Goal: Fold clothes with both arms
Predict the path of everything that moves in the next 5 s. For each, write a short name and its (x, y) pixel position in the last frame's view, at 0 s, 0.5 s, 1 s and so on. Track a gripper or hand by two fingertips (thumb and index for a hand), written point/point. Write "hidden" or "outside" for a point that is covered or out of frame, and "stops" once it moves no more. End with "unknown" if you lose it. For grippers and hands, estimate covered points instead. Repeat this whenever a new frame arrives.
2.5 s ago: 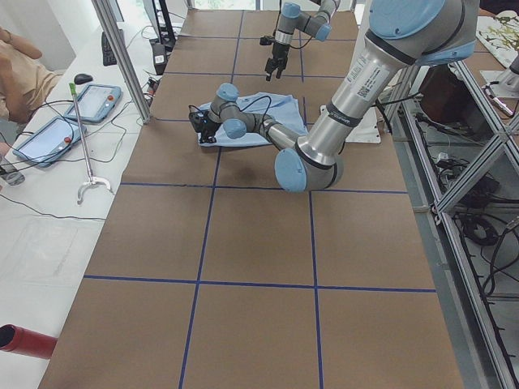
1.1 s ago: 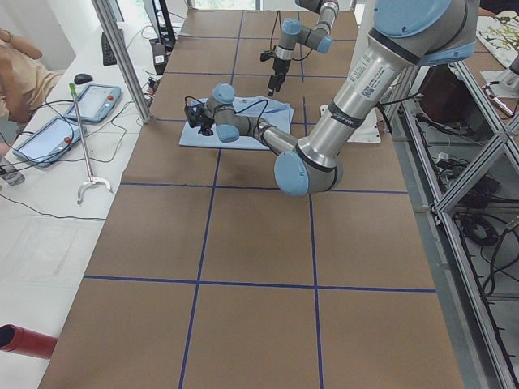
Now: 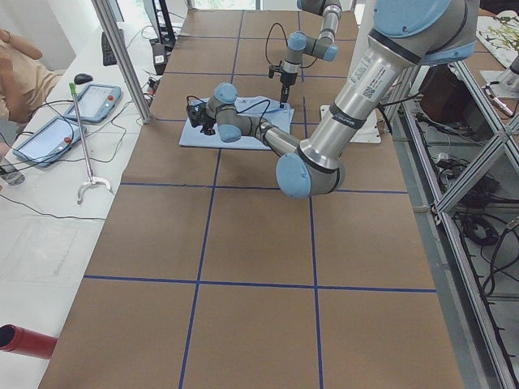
robot's left gripper: (202, 132)/(200, 126) (202, 132)/(200, 126) (203, 132)/(200, 125) (203, 131)/(200, 124) (203, 131)/(201, 125) (204, 133)/(202, 127) (207, 122)/(205, 115) stops
robot's right gripper: (282, 109)/(282, 105) (282, 109)/(282, 106) (283, 107)/(283, 107) (283, 103)/(283, 103) (290, 103)/(290, 103) (290, 105)/(290, 100) (288, 104)/(291, 100) (284, 104)/(290, 101) (282, 106)/(289, 102) stops

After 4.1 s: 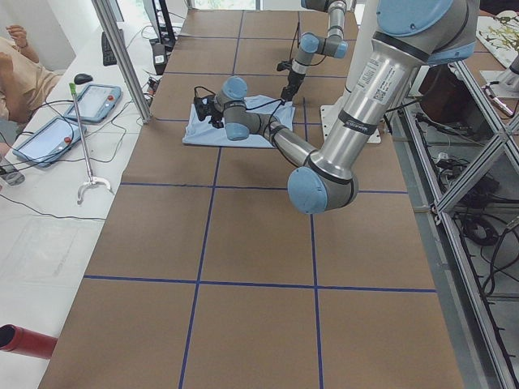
person's hand: (11, 33)/(7, 28) (8, 33)/(5, 27) (5, 32)/(3, 26) (3, 32)/(1, 25) (2, 35)/(1, 29) (2, 39)/(0, 33) (2, 42)/(0, 37) (2, 43)/(0, 38) (2, 44)/(0, 38) (2, 44)/(0, 38) outside
robot's left gripper: (210, 123)/(208, 116) (210, 123)/(208, 116) (210, 123)/(208, 116) (211, 123)/(209, 116) (240, 129)/(237, 121) (280, 140)/(274, 129) (295, 145)/(289, 135) (300, 145)/(295, 137) (301, 145)/(297, 138) (299, 141)/(299, 141) (300, 131)/(300, 131)

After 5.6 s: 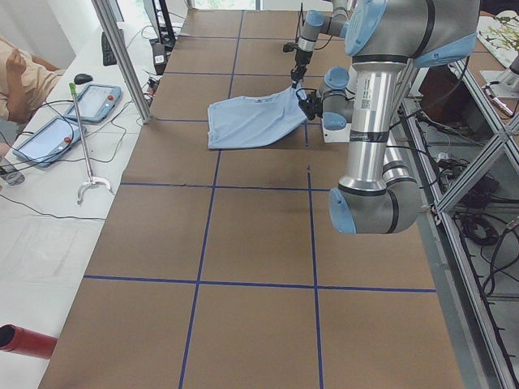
light blue shirt: (254, 121) (247, 123) (241, 124) (237, 125) (235, 124) stops
person's hand: (11, 54)/(16, 49) outside outside (37, 95)/(44, 96) (34, 100)/(41, 102) (29, 109)/(36, 110) outside outside (43, 51)/(50, 53) (41, 37)/(47, 33) (38, 26)/(44, 17)
robot's left gripper: (313, 114)/(313, 113) (289, 103)/(289, 103) (247, 118)/(247, 118) (227, 133)/(227, 132) (196, 152)/(195, 147) (196, 150)/(193, 132) (191, 148)/(191, 128) (192, 152)/(192, 132) (192, 153)/(192, 132) (193, 156)/(192, 135) (191, 170)/(194, 150)
robot's right gripper: (294, 89)/(294, 89) (275, 86)/(276, 86) (243, 88)/(244, 88) (229, 98)/(229, 98) (208, 101)/(213, 99) (197, 84)/(207, 79) (210, 85)/(214, 83) (224, 103)/(224, 103) (219, 109)/(219, 109) (200, 94)/(200, 94) (204, 60)/(204, 60)

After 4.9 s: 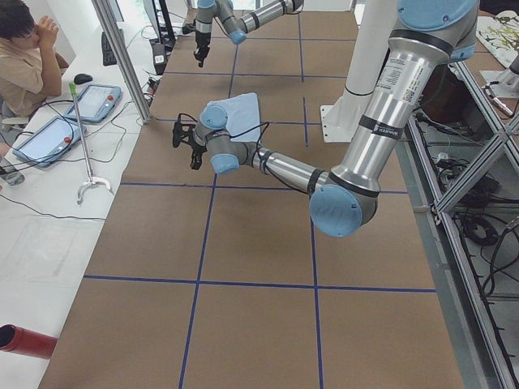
person's hand: (39, 26)/(45, 17) (34, 25)/(39, 15) (30, 24)/(33, 14) (29, 24)/(33, 13) (32, 25)/(38, 14) (32, 26)/(35, 16) (31, 27)/(33, 18) (30, 28)/(30, 19) (29, 29)/(28, 21) (29, 30)/(26, 22) (28, 31)/(24, 23)
robot's left gripper: (192, 166)/(194, 145) (175, 191)/(183, 171) (180, 214)/(192, 192) (223, 244)/(230, 217) (234, 254)/(240, 227) (233, 255)/(239, 227) (231, 253)/(237, 226) (231, 254)/(237, 226) (222, 272)/(229, 246) stops
robot's right gripper: (202, 67)/(202, 67) (216, 25)/(216, 25) (242, 8)/(242, 7) (255, 12)/(255, 6) stops

